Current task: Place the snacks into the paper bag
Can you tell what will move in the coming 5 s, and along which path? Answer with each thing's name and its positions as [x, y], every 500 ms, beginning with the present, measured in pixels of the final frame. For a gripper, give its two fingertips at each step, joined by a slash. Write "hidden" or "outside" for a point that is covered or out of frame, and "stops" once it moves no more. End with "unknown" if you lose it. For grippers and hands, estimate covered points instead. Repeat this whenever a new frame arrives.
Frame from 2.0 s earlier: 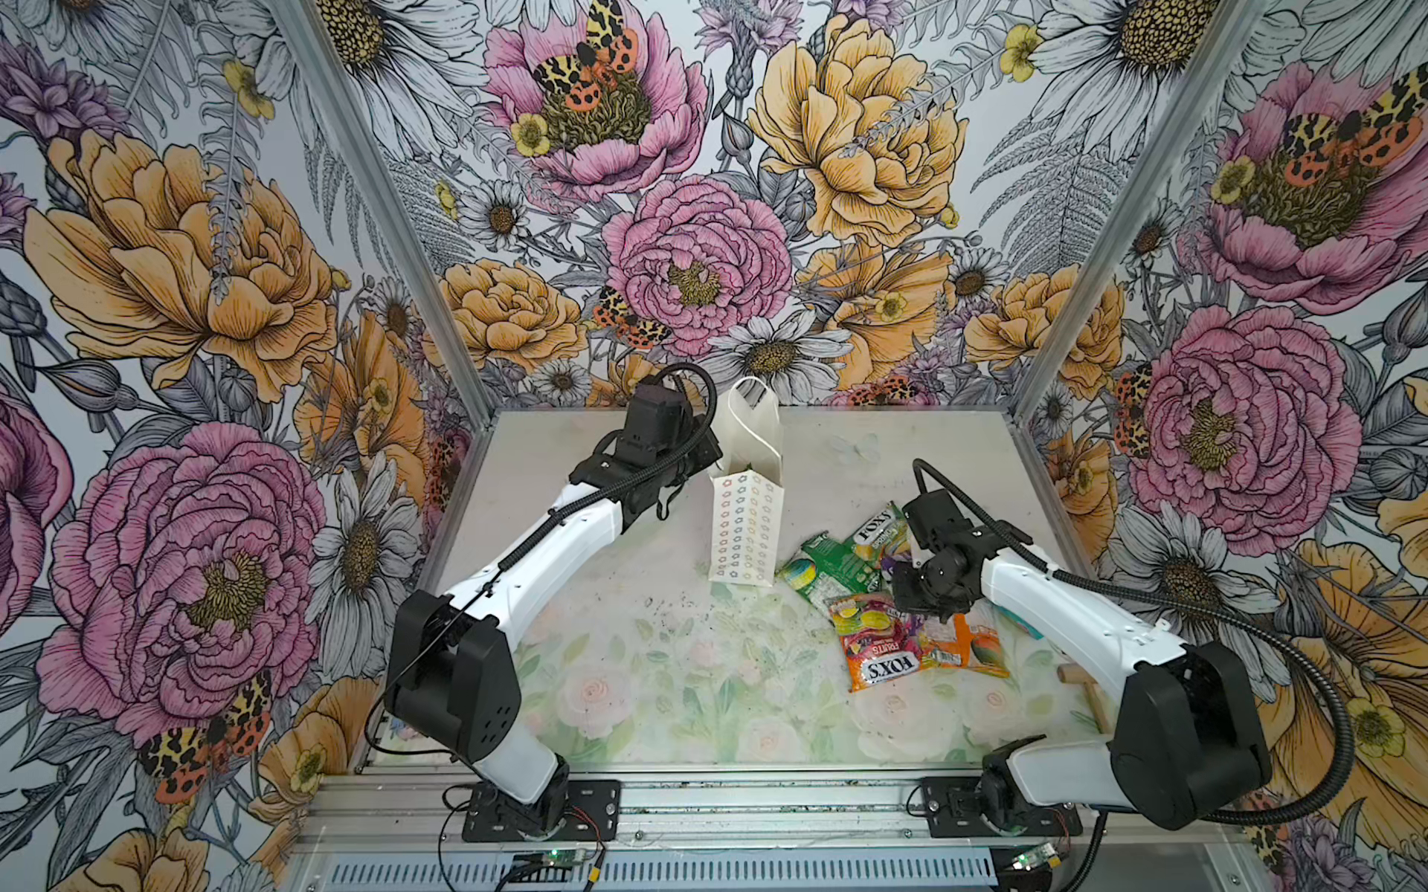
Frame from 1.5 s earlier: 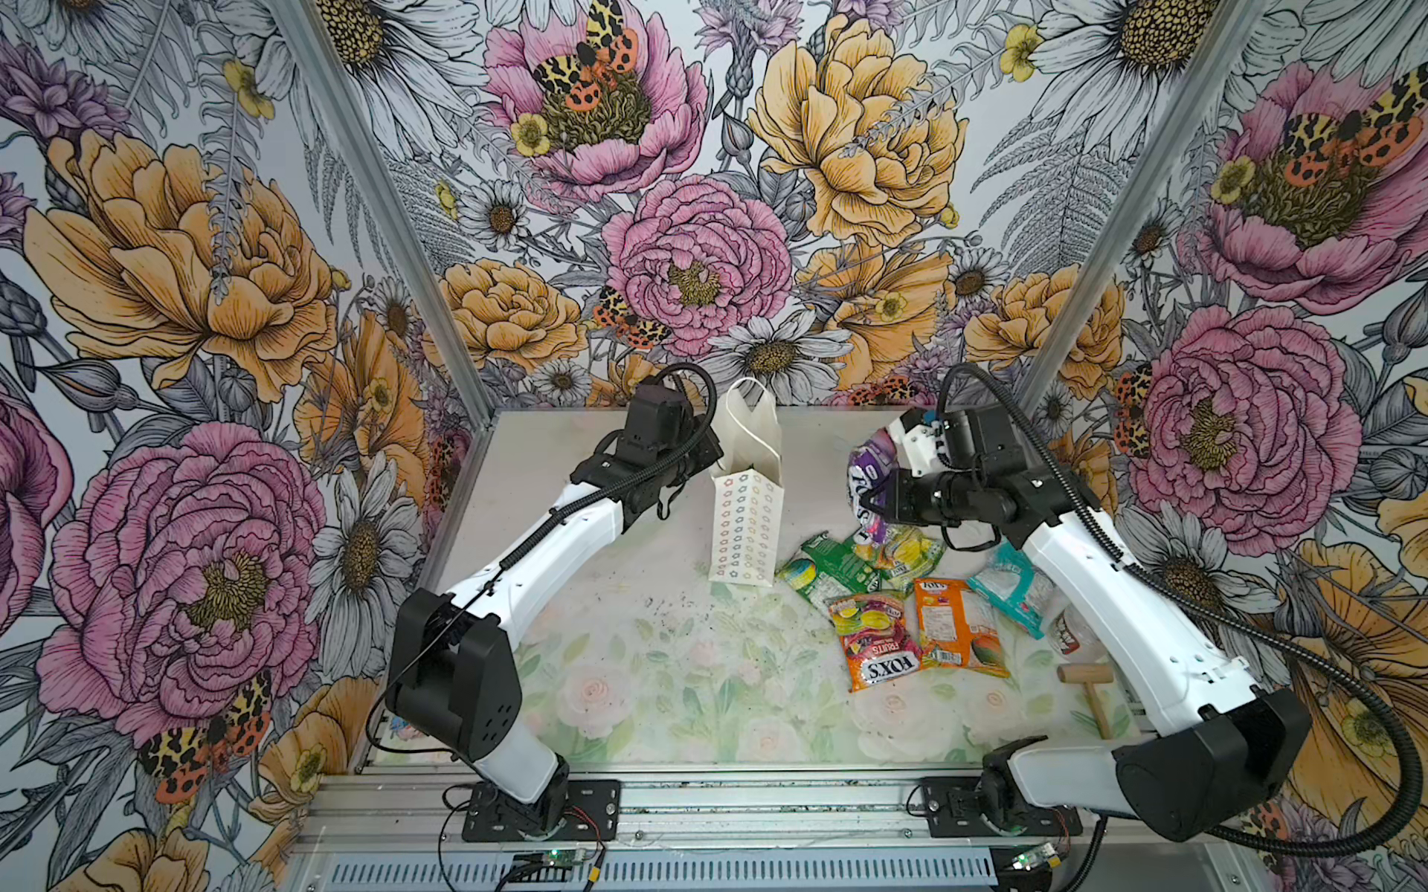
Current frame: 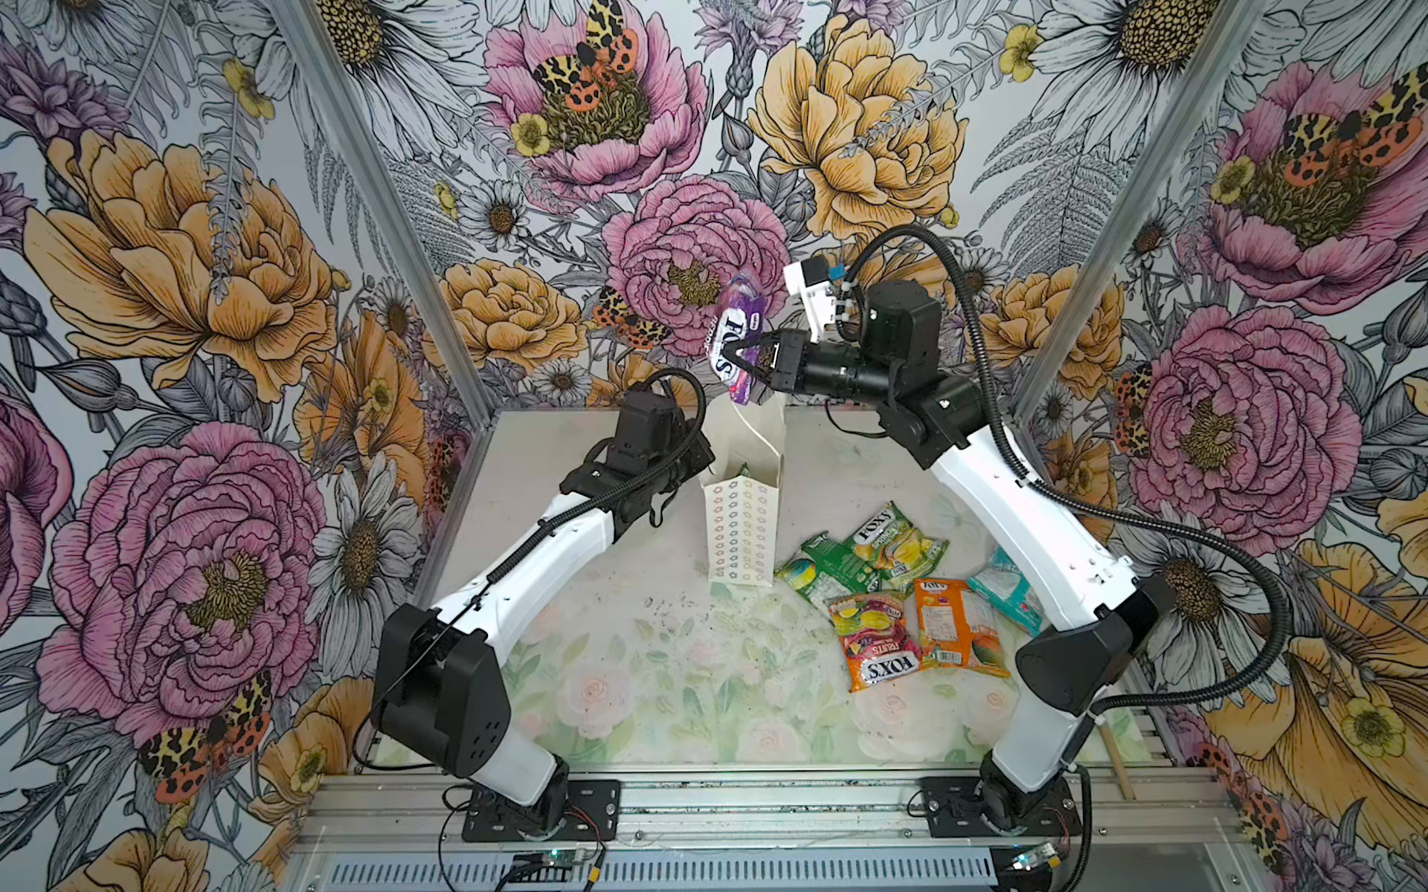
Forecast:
purple candy packet: [739, 339] [722, 339] [718, 339] [724, 357] [739, 386] [757, 398] [761, 405] [759, 410] [757, 423] [759, 484] [759, 495]
robot's right gripper: [727, 350]/[731, 351] [712, 350]/[715, 351] [707, 343]/[711, 345] [714, 360]/[718, 362] [728, 401]/[732, 403] [749, 408]/[755, 410] [753, 414]/[758, 416] [751, 423]/[757, 426] [748, 424]/[760, 429] [746, 420]/[761, 426] [745, 405]/[765, 410]

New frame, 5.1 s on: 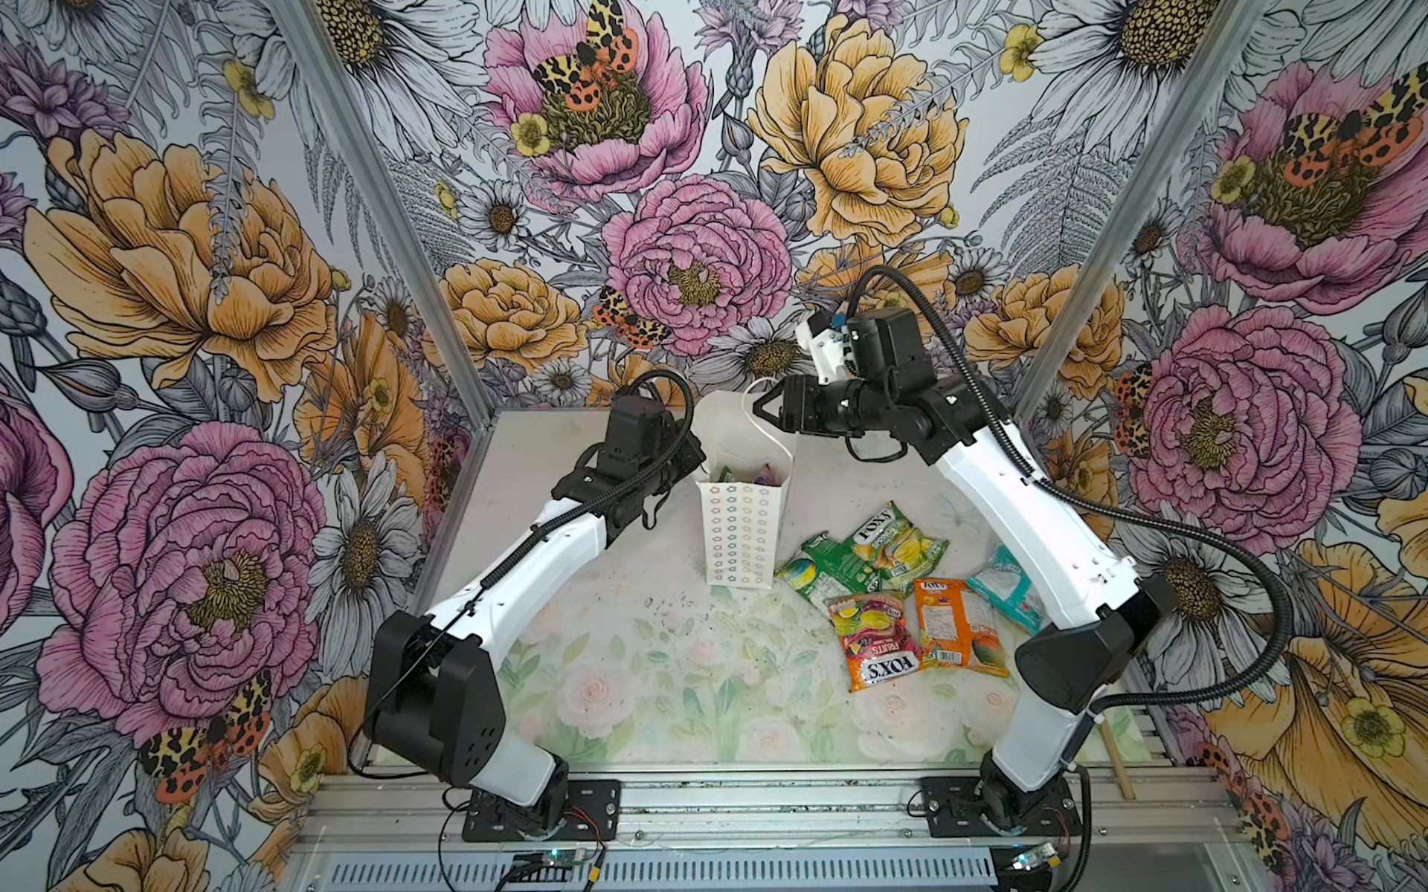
orange and pink Fox's packet: [875, 640] [875, 640] [875, 640] [875, 640] [875, 640] [875, 640] [873, 638] [871, 626] [851, 570] [835, 484] [795, 374]
robot's right gripper: [756, 407]/[782, 411] [844, 470]/[894, 465] [875, 597]/[938, 592] [866, 617]/[928, 619] [855, 619]/[915, 622] [843, 631]/[900, 632] [852, 631]/[883, 630] [858, 621]/[862, 621] [848, 576]/[851, 576] [835, 472]/[838, 472] [806, 353]/[810, 353]

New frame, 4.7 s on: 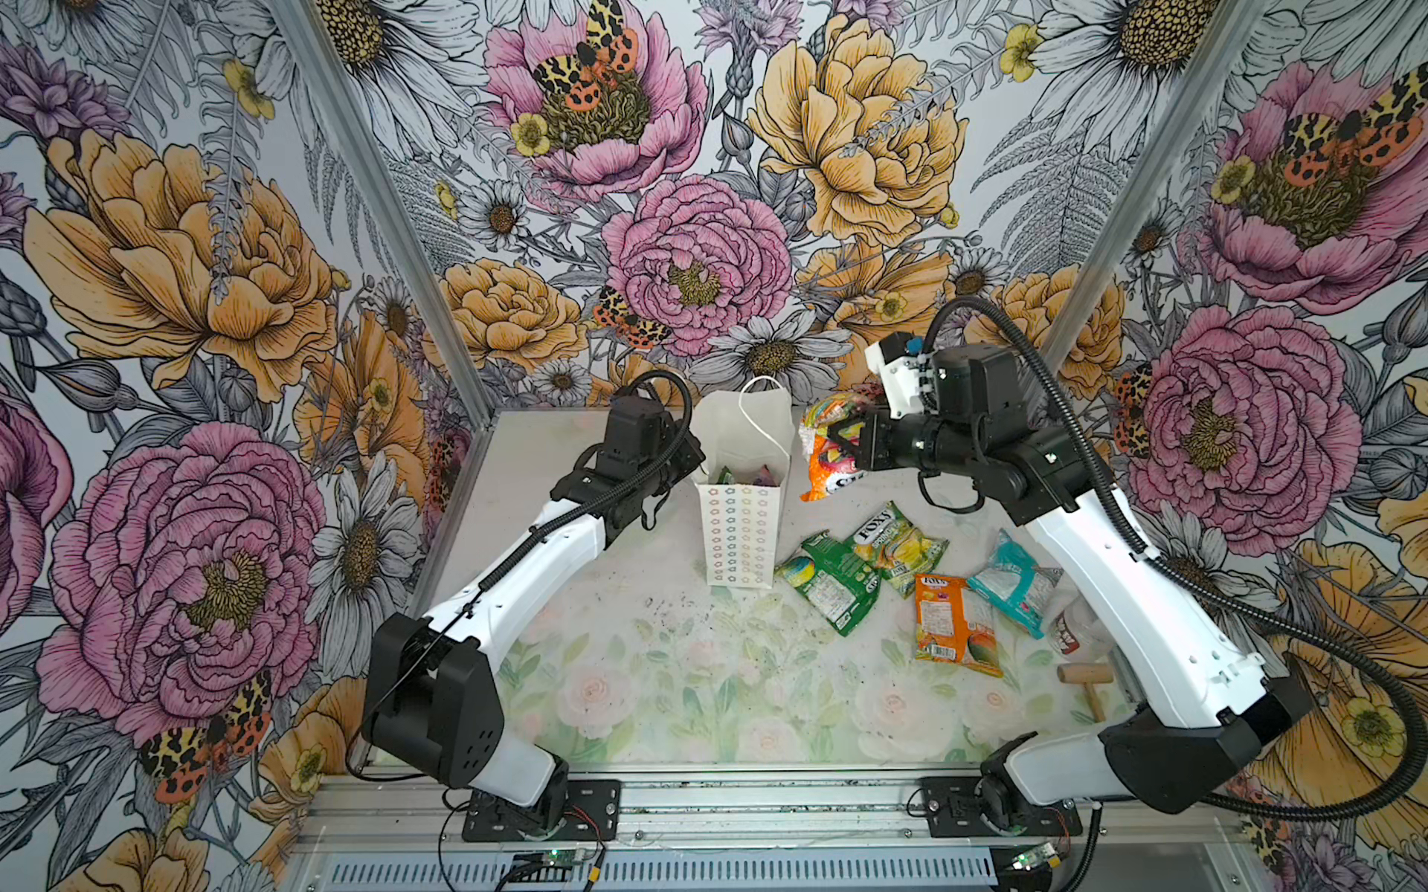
orange and pink Fox's packet: [832, 446] [776, 339] [745, 308] [735, 341] [725, 375] [725, 396] [742, 407] [753, 433] [750, 468] [746, 482] [745, 484]
robot's right gripper: [830, 432]/[834, 432] [779, 324]/[782, 325] [749, 293]/[752, 294] [739, 300]/[742, 301] [723, 323]/[726, 324] [727, 381]/[731, 381] [743, 391]/[747, 391] [760, 408]/[764, 408] [758, 408]/[769, 408] [754, 402]/[775, 402] [779, 387]/[822, 384]

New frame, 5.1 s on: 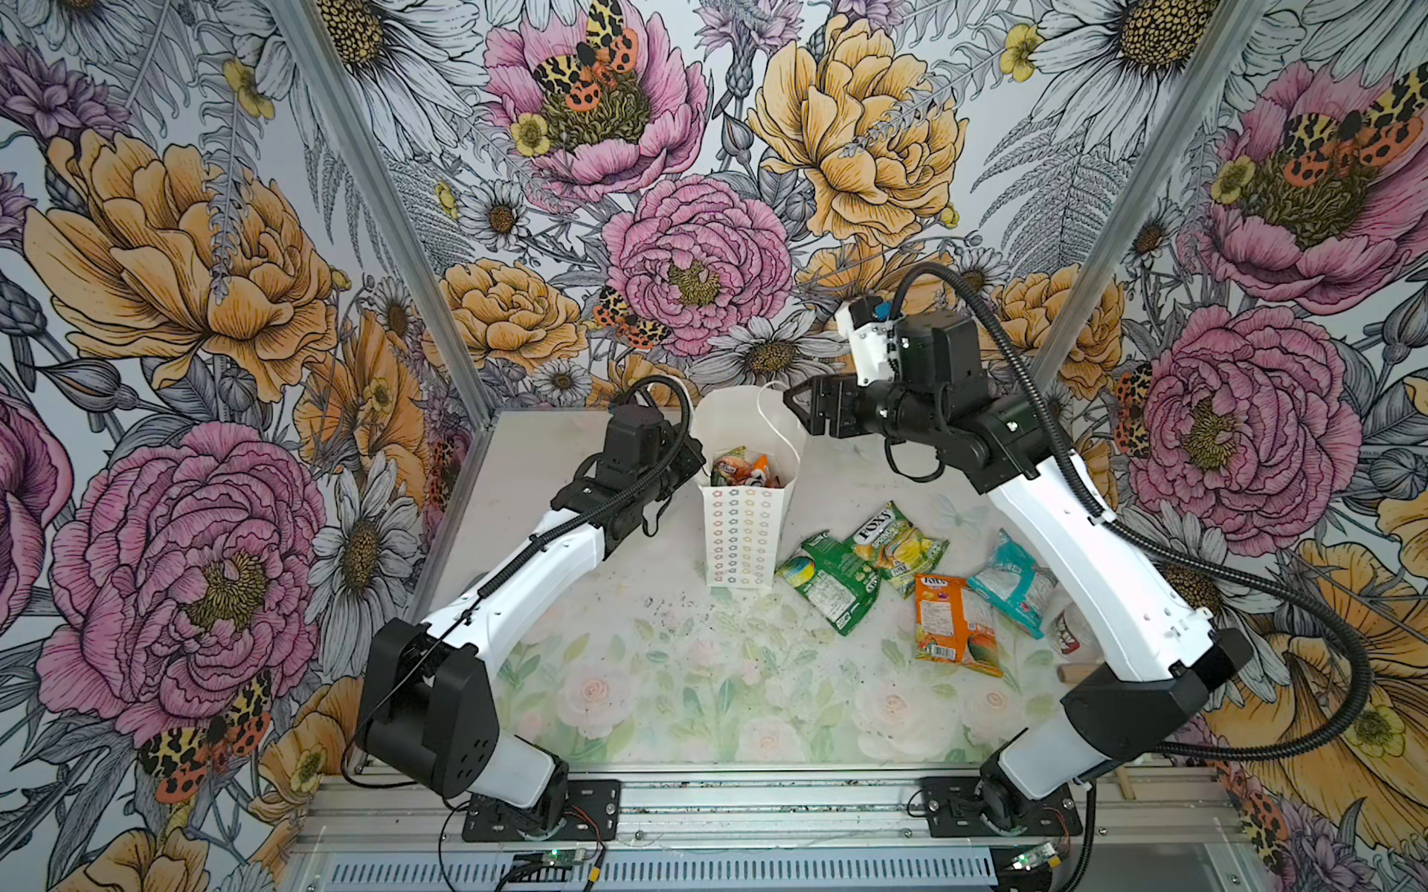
robot's right gripper: [787, 396]/[831, 392] [860, 494]/[920, 493] [901, 582]/[966, 587] [866, 577]/[923, 578] [844, 560]/[896, 559] [819, 579]/[869, 569] [817, 582]/[868, 571] [807, 585]/[857, 573] [809, 583]/[850, 577] [823, 590]/[843, 587] [839, 594]/[853, 592]

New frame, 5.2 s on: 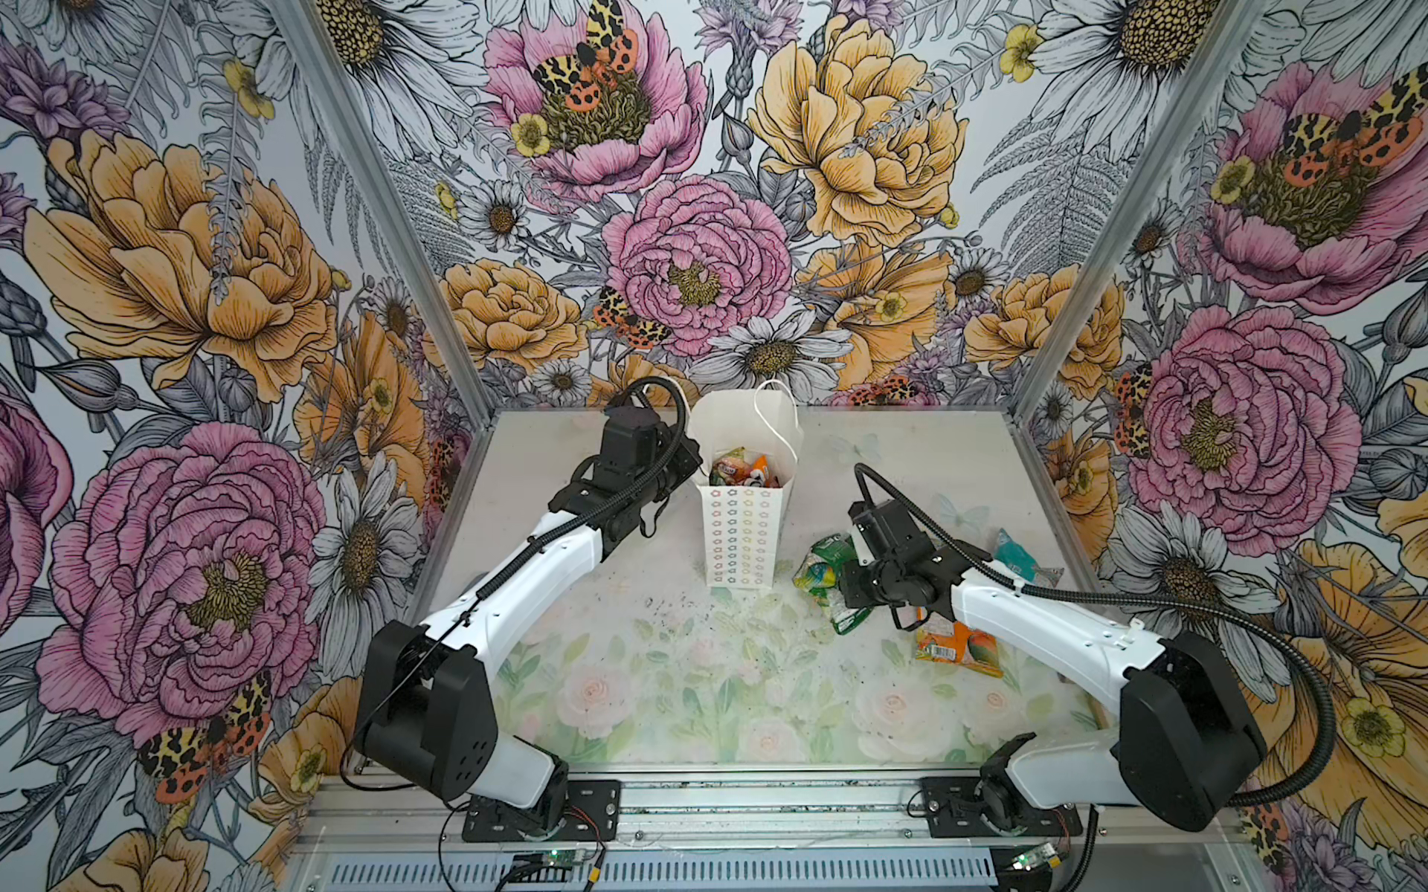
dark green snack packet: [835, 580] [866, 493] [849, 362] [815, 297] [756, 332] [742, 366] [757, 380] [765, 392] [754, 401] [752, 404] [751, 418]
robot's right gripper: [842, 585]/[855, 584] [877, 499]/[888, 499] [874, 326]/[884, 327] [828, 301]/[836, 304] [763, 331]/[771, 332] [743, 365]/[751, 365] [762, 382]/[770, 382] [772, 394]/[780, 394] [761, 403]/[769, 402] stops

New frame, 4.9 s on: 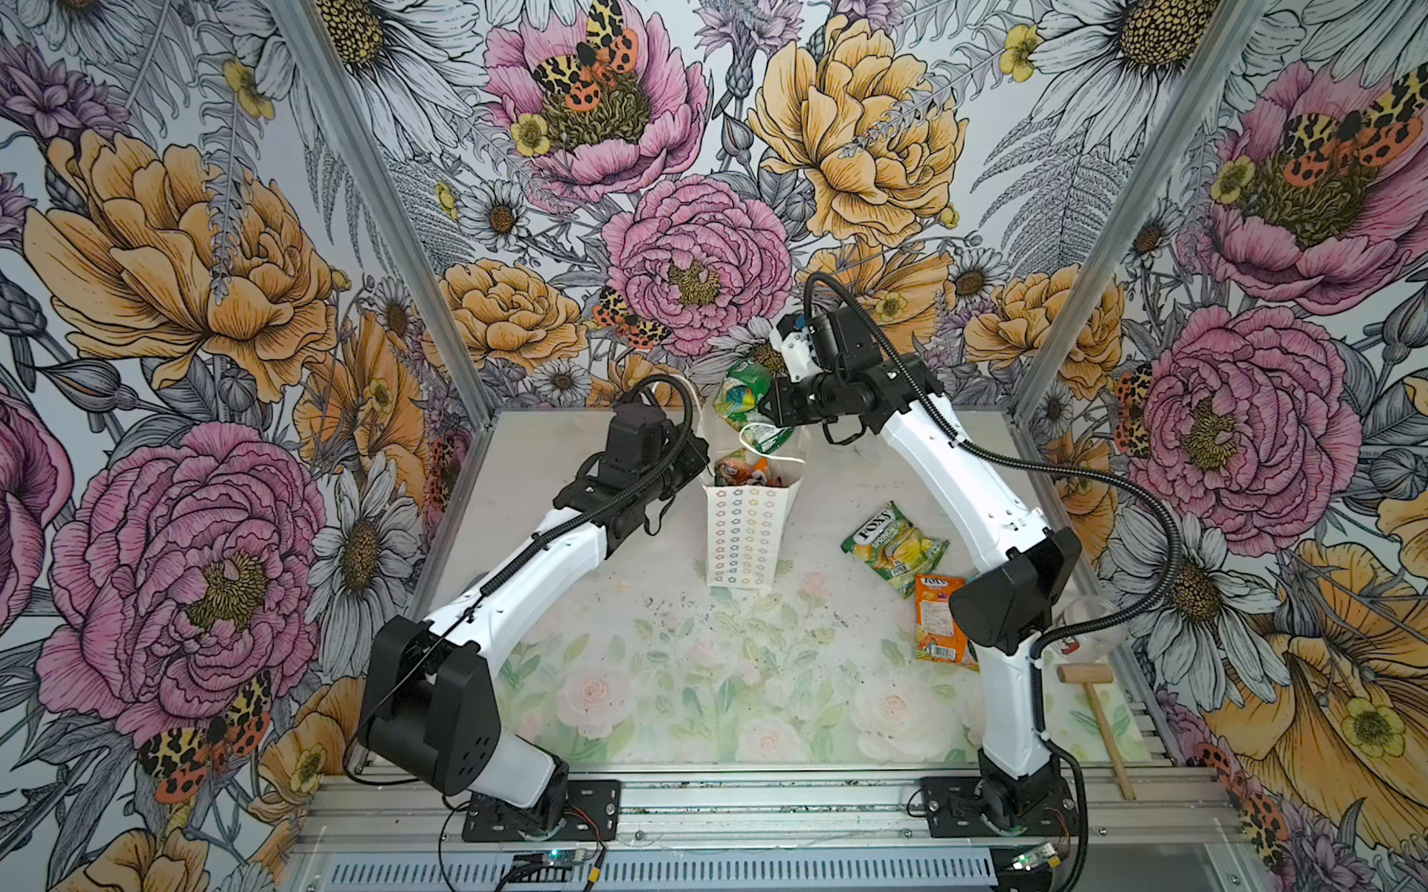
dark green snack packet: [752, 406] [747, 468] stops
yellow-green Fox's packet: [895, 546] [895, 546] [895, 546] [895, 546] [895, 546] [895, 546] [895, 547] [895, 548] [893, 549] [880, 524] [873, 417]
robot's right gripper: [761, 407]/[770, 406] [754, 408]/[771, 406] [755, 407]/[785, 403] [818, 420]/[876, 408] [893, 521]/[950, 499] [890, 551]/[941, 533] [874, 556]/[921, 542] [875, 560]/[918, 548] [884, 554]/[905, 549] [876, 531]/[881, 530] [871, 429]/[876, 430]

